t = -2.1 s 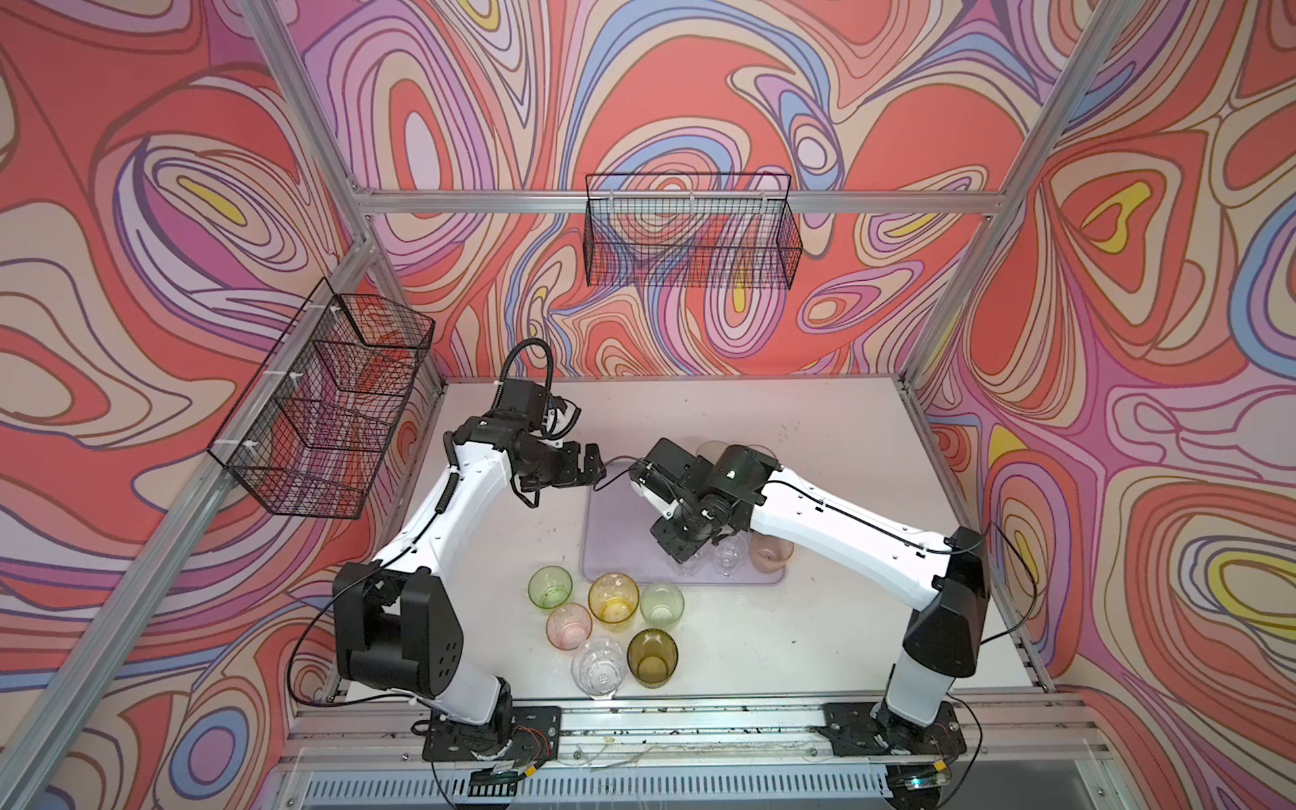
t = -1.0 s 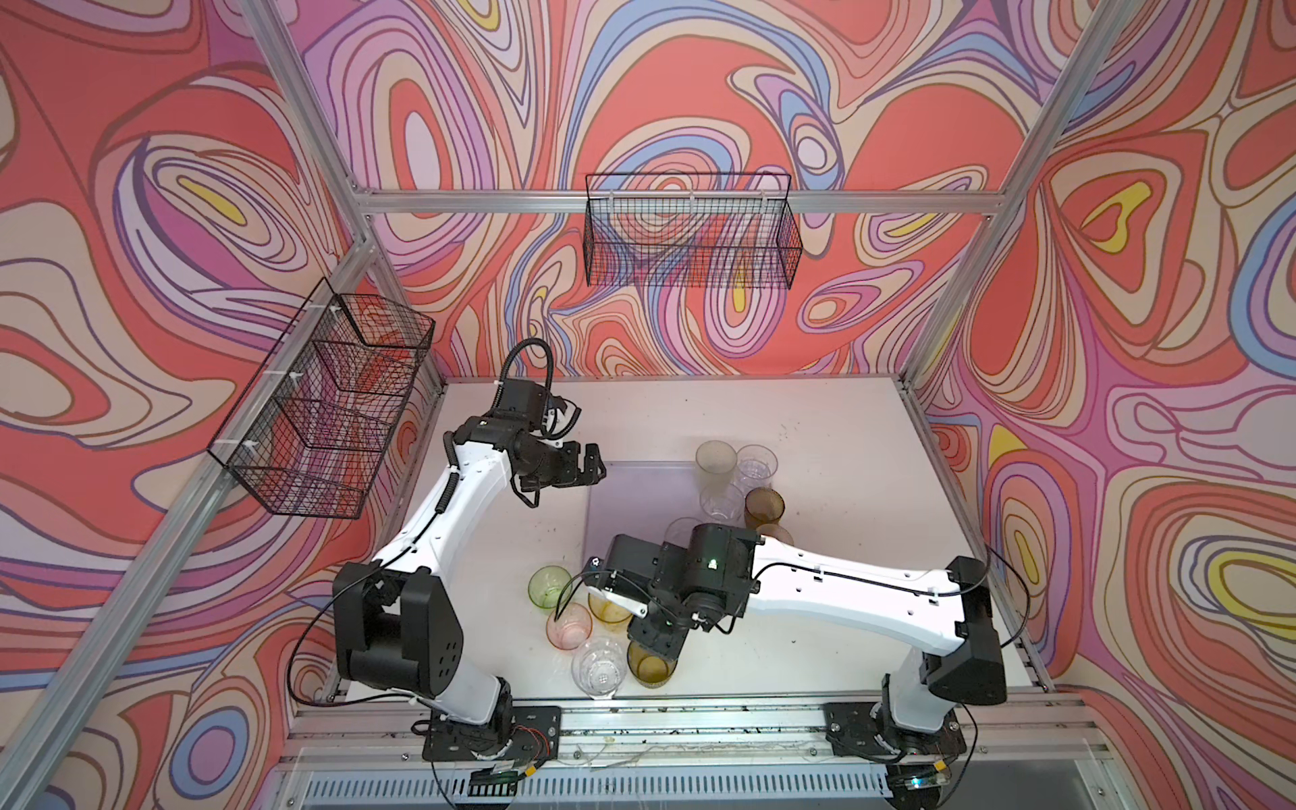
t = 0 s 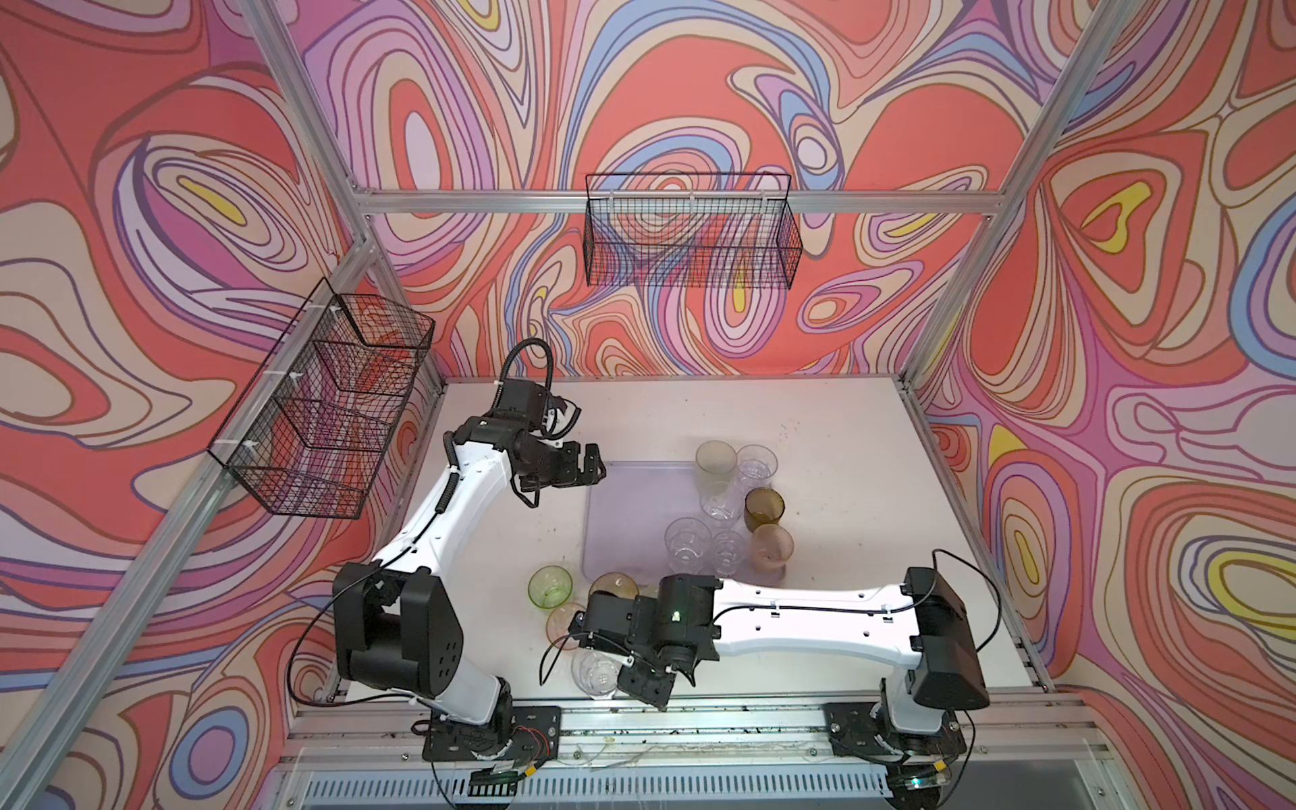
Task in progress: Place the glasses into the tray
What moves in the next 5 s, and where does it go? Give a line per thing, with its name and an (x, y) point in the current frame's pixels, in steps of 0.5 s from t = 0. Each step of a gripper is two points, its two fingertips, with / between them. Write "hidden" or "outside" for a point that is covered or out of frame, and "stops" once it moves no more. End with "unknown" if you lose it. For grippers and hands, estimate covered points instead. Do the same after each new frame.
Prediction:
robot's right gripper: (639, 687)/(647, 663) (636, 690)/(645, 668) (638, 692)/(646, 672) (641, 688)/(646, 675) (642, 684)/(645, 679) (645, 679)/(645, 679) (644, 674)/(644, 674) (642, 655)/(642, 655) (646, 602)/(646, 602) (650, 546)/(650, 546) (654, 507)/(654, 507)

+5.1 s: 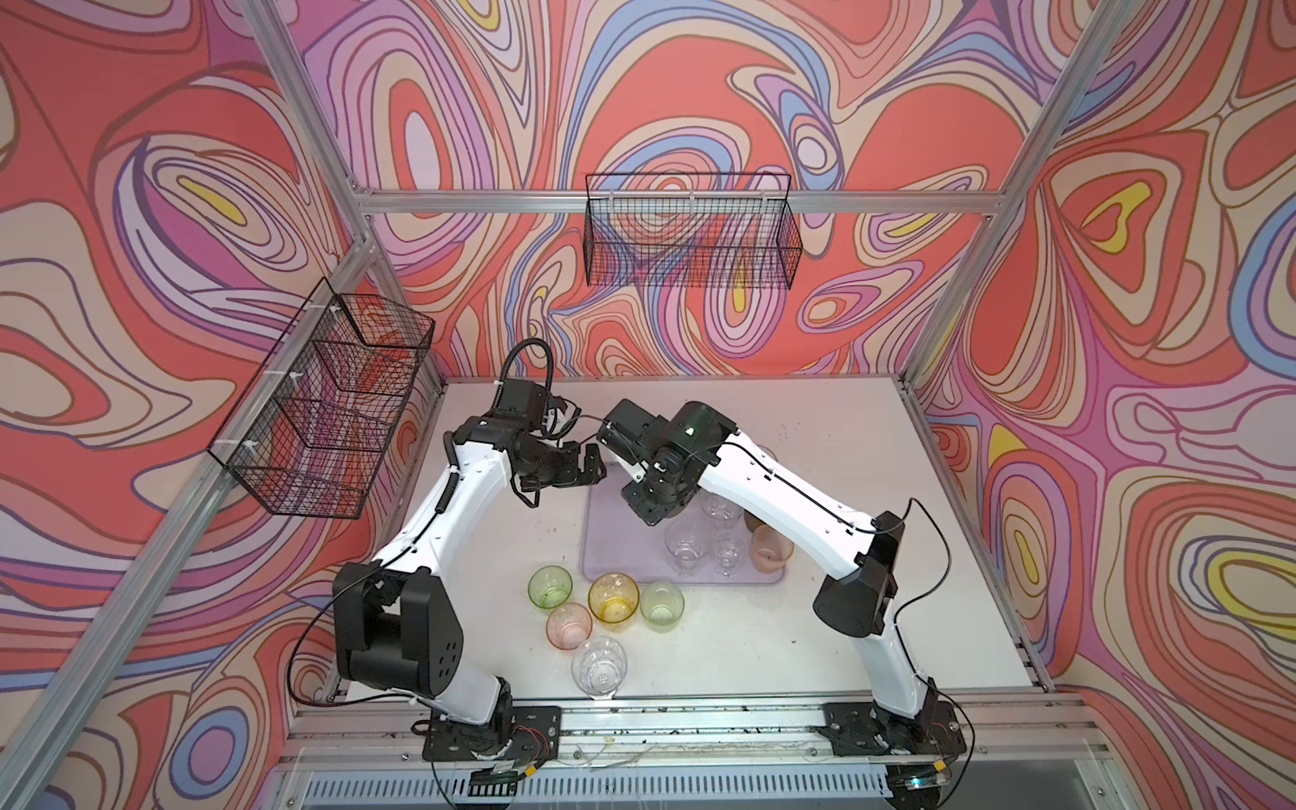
robot's right gripper: (654, 502)/(654, 502) (651, 490)/(651, 490) (656, 491)/(656, 491) (660, 498)/(660, 498) (663, 508)/(663, 508) (662, 510)/(662, 510) (663, 513)/(663, 513) (659, 514)/(666, 509) (654, 495)/(665, 488) (662, 499)/(674, 490) (662, 530)/(674, 518)

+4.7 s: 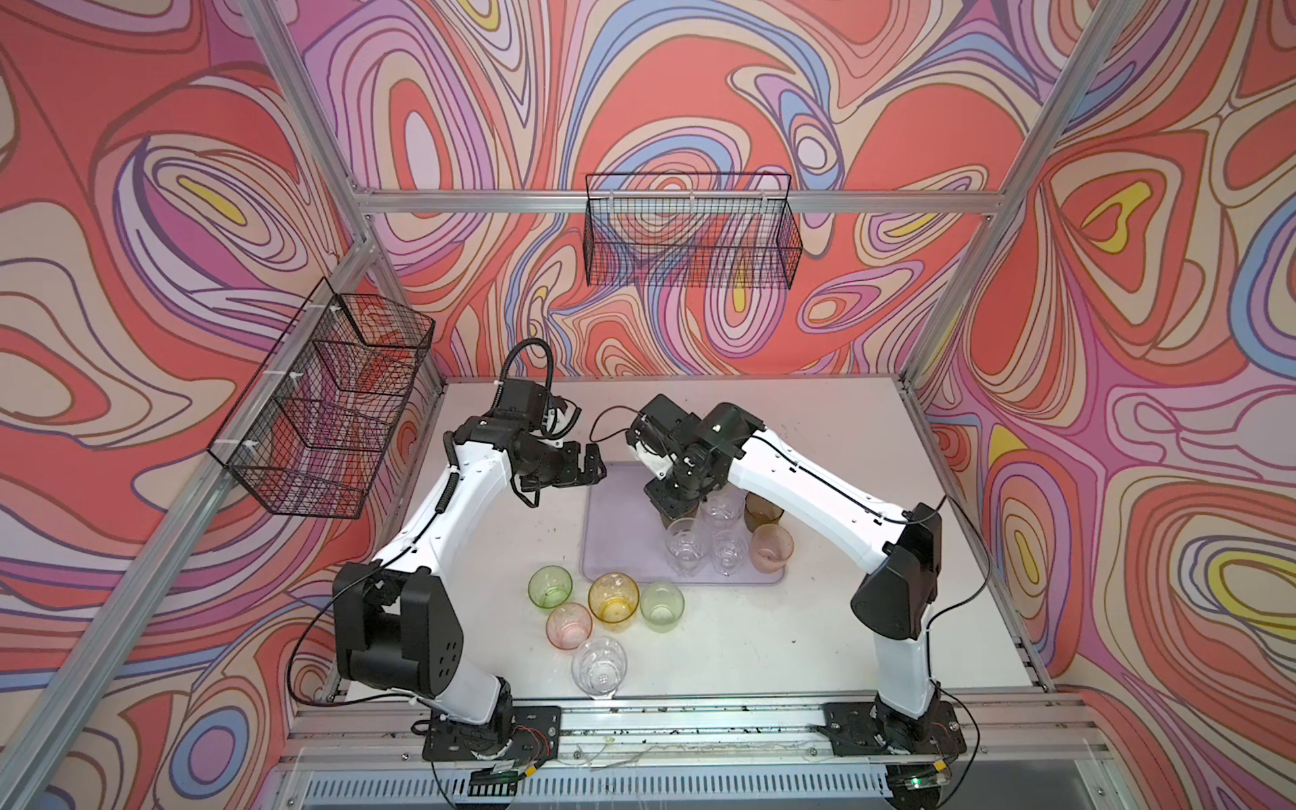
robot's right gripper: (662, 508)/(675, 498) (659, 546)/(670, 533) (660, 597)/(669, 581) (653, 621)/(661, 605) (649, 628)/(657, 612) (649, 632)/(656, 619) (652, 633)/(658, 623) (653, 630)/(656, 625) (656, 629)/(656, 628) (658, 627)/(658, 627) (651, 610)/(651, 610)

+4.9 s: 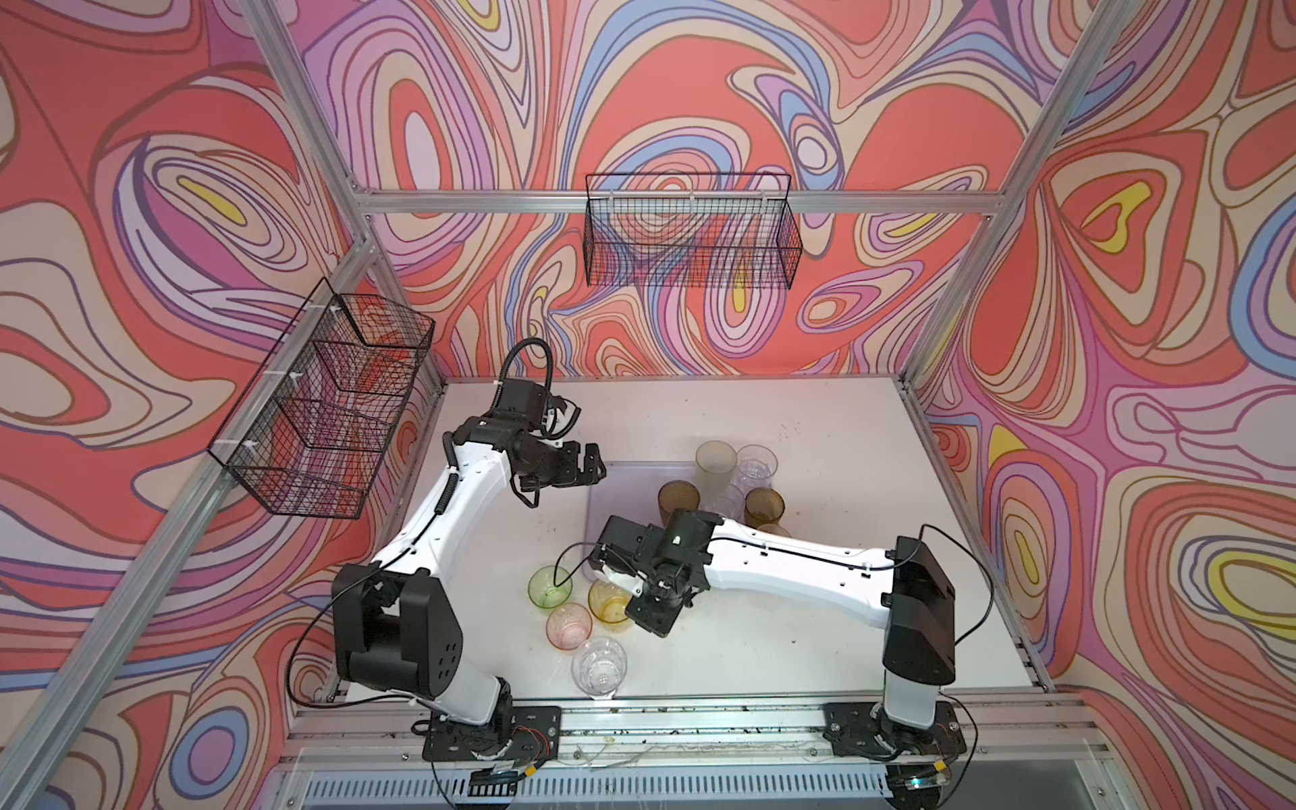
robot's right gripper: (652, 615)/(652, 615) (651, 594)/(651, 594) (652, 563)/(652, 563) (658, 524)/(658, 524) (657, 499)/(657, 499) (646, 486)/(646, 486) (643, 519)/(643, 519) (635, 539)/(635, 539) (636, 555)/(636, 555) stops

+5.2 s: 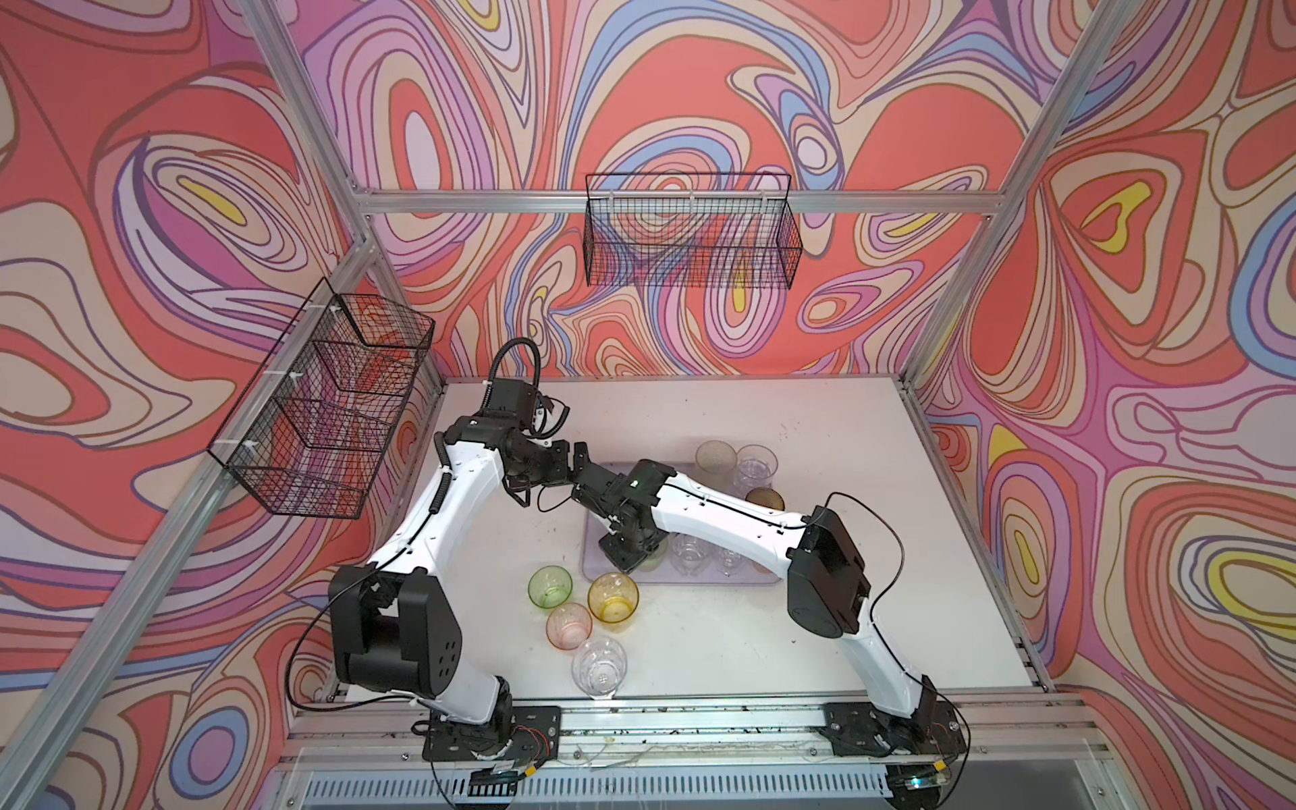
robot's left gripper: (545, 479)/(592, 472) (541, 480)/(587, 471) (536, 475)/(577, 467) (522, 491)/(560, 484) (514, 533)/(552, 523) (507, 565)/(543, 552) (508, 597)/(541, 580) (514, 604)/(541, 588) (523, 604)/(542, 591) (532, 600)/(536, 597) (531, 597)/(534, 595)
robot's right gripper: (632, 557)/(632, 557) (630, 558)/(635, 554) (615, 540)/(632, 526) (624, 491)/(650, 472) (670, 462)/(706, 444) (681, 459)/(725, 440) (694, 461)/(740, 443) stops

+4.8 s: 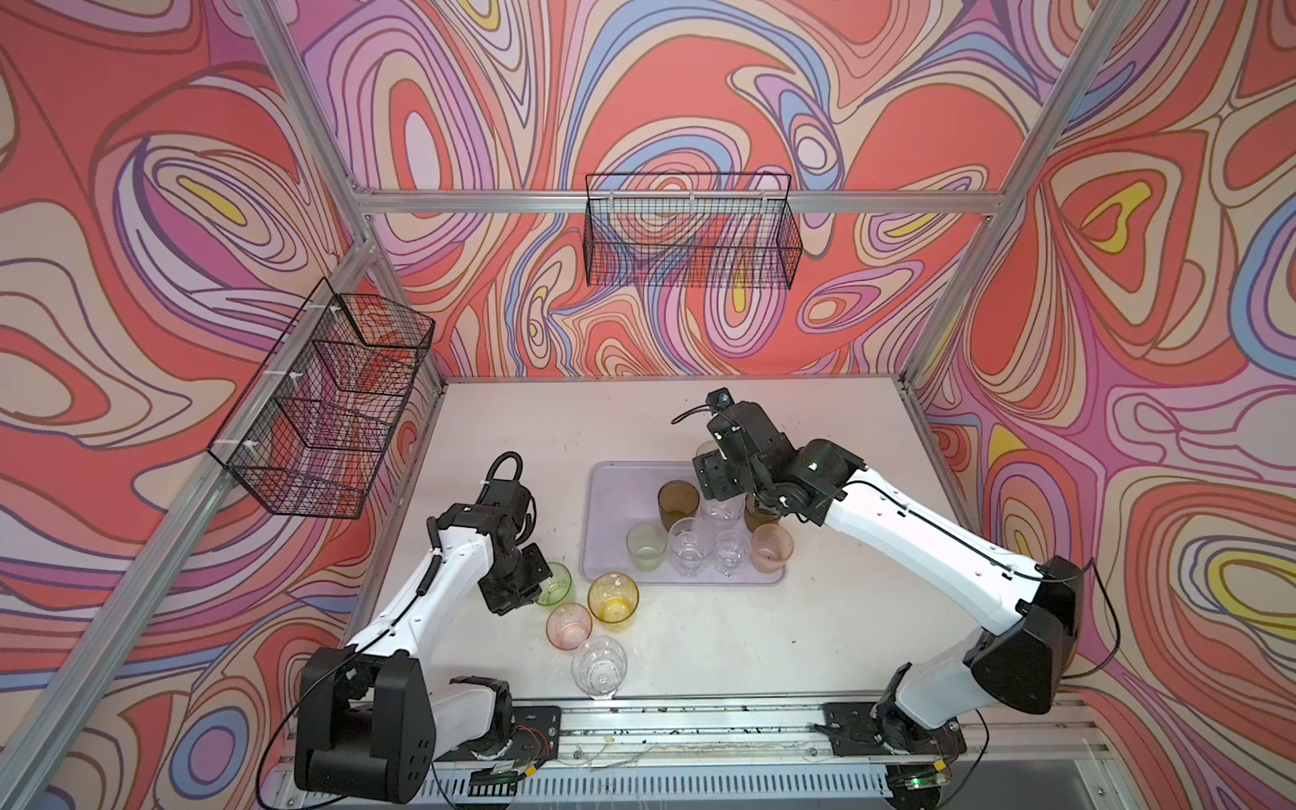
bright green glass: (551, 583) (549, 559) (547, 535) (553, 505) (565, 479) (582, 457) (599, 447) (621, 446) (644, 449) (656, 455) (664, 462)
robot's left gripper: (533, 600)/(535, 598) (529, 578)/(532, 576) (526, 544)/(528, 543) (533, 511)/(535, 510) (545, 482)/(547, 482) (564, 458)/(566, 458) (581, 448)/(583, 448) (602, 449)/(604, 449) (628, 452)/(630, 452) (642, 457)/(644, 457) (647, 463)/(649, 463)

